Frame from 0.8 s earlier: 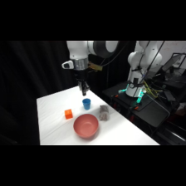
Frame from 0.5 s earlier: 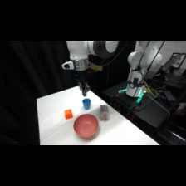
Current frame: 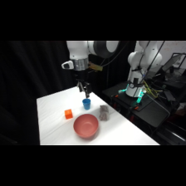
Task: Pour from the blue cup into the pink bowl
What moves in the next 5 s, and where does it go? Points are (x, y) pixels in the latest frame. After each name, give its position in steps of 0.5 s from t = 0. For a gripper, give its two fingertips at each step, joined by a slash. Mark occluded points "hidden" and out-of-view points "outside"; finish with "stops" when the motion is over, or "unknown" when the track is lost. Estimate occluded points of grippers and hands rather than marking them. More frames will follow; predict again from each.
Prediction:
blue cup: (87, 104) (87, 104) (87, 104) (87, 104) (87, 104) (87, 104) (86, 103) (85, 95) (86, 99) (88, 105) (89, 109)
gripper: (81, 91)/(87, 97) (80, 88)/(84, 94) (81, 93)/(84, 99) (84, 98)/(87, 103) (87, 102)/(89, 108) (88, 106)/(89, 109) (87, 106)/(87, 107) (86, 98)/(86, 98) (88, 100)/(89, 100) (90, 113)/(91, 113) (91, 112)/(91, 112)

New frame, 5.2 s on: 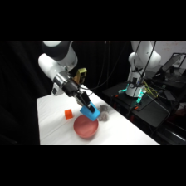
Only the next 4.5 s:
blue cup: (90, 111) (90, 109) (83, 109) (75, 101) (73, 95) (78, 96) (81, 101) (83, 104) stops
gripper: (94, 111)/(94, 111) (94, 107)/(95, 107) (87, 109)/(87, 109) (77, 101)/(77, 101) (74, 96)/(74, 96) (79, 99)/(79, 99) (82, 105)/(82, 105) (83, 106)/(83, 107) (82, 102)/(83, 107) (76, 87)/(76, 93)

